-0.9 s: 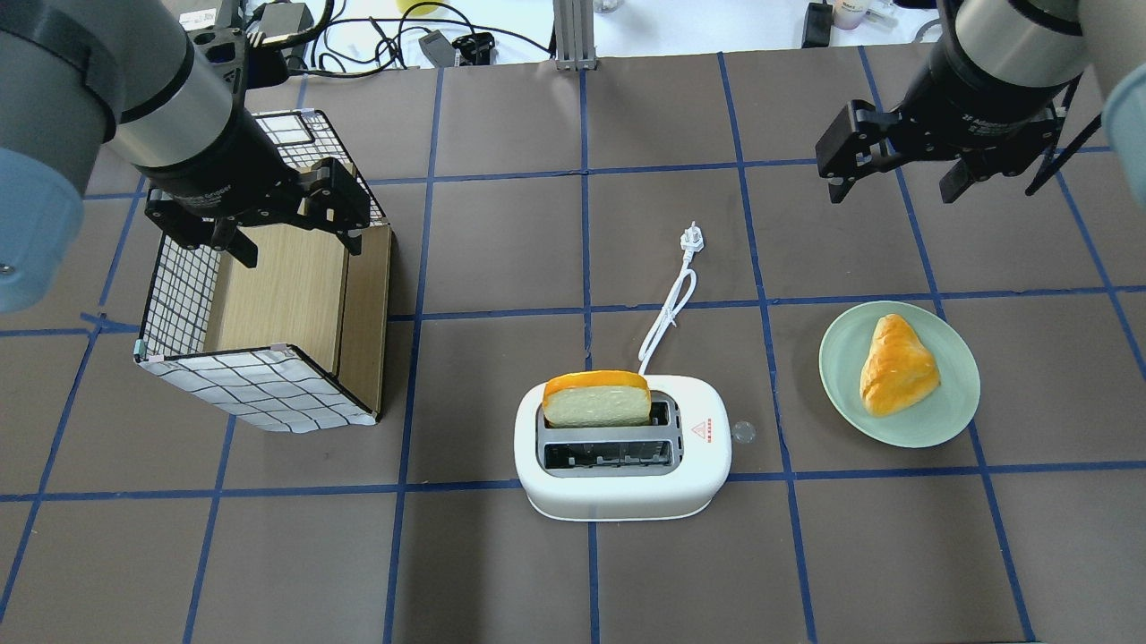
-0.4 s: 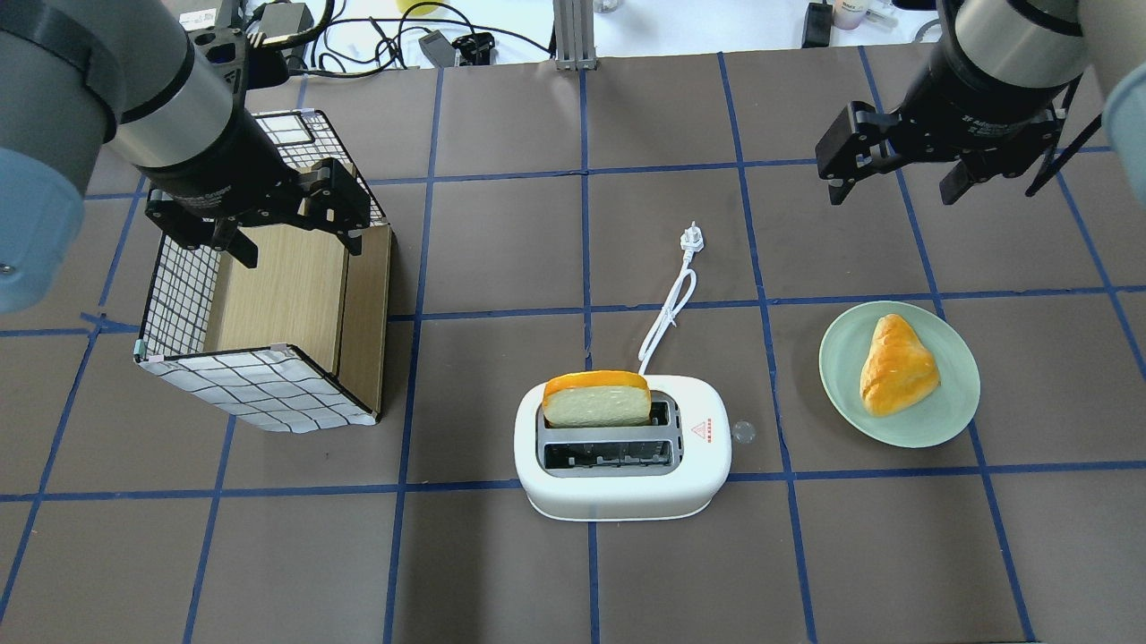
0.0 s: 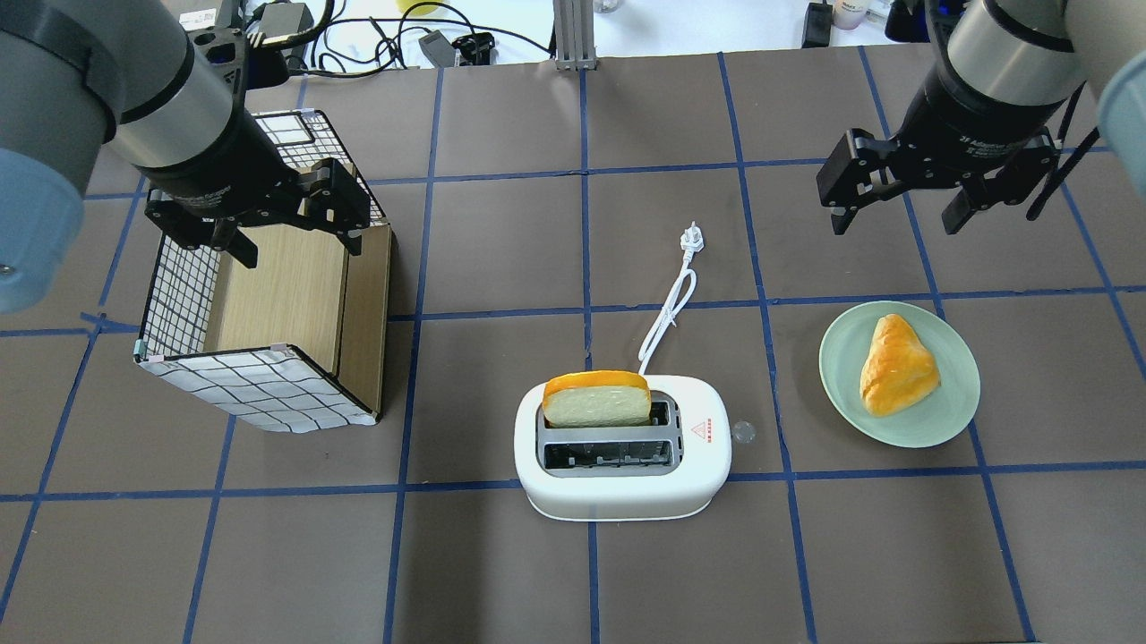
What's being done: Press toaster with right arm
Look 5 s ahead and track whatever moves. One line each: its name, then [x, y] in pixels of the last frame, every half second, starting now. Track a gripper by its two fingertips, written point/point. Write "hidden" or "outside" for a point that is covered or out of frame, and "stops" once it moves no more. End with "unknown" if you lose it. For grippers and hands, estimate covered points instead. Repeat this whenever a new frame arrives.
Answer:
robot's right gripper: [841, 223]/[943, 224] [842, 222]/[944, 222] [843, 224]/[945, 225] [846, 235]/[927, 236] [877, 271]/[879, 271] [843, 318]/[844, 319] [806, 367]/[806, 367] [778, 407]/[778, 408] [764, 433]/[765, 434] [753, 444]/[753, 444] [748, 454]/[748, 454]

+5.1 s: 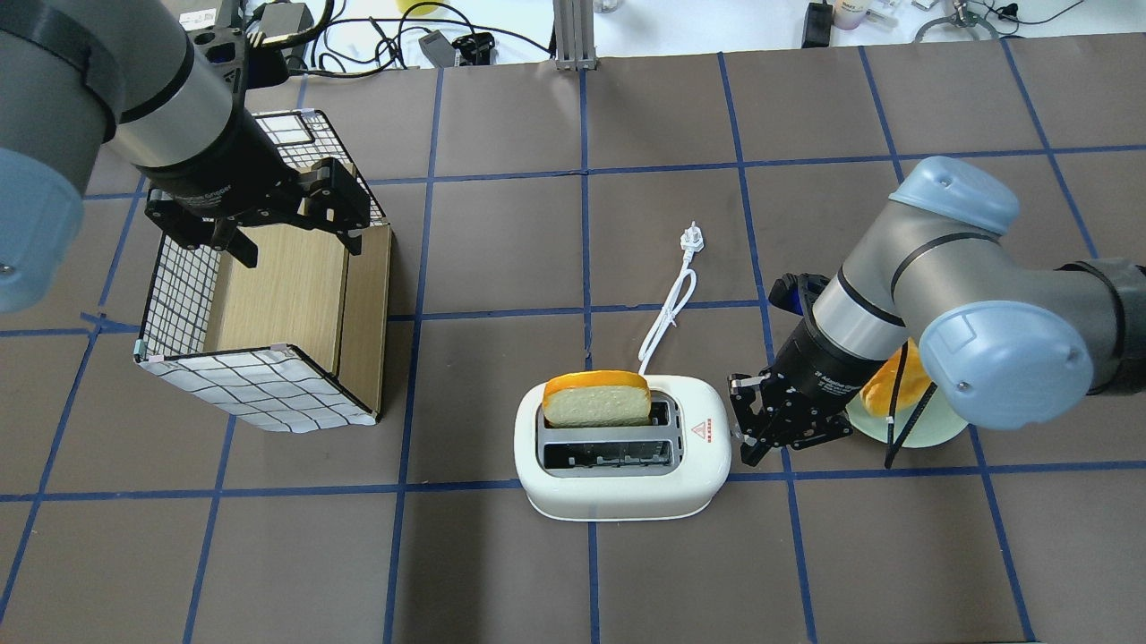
grey toaster lever knob: [741, 433] hidden hidden hidden hidden hidden hidden hidden [743, 410] stops
robot's right gripper: [748, 454]/[748, 454] [745, 454]/[745, 454] [742, 453]/[743, 453] [742, 452]/[742, 452] [738, 451]/[738, 451] [734, 450]/[735, 450] [735, 448]/[735, 448] [744, 426]/[745, 427] [751, 386]/[770, 393] [789, 280]/[880, 298] [837, 200]/[937, 211]

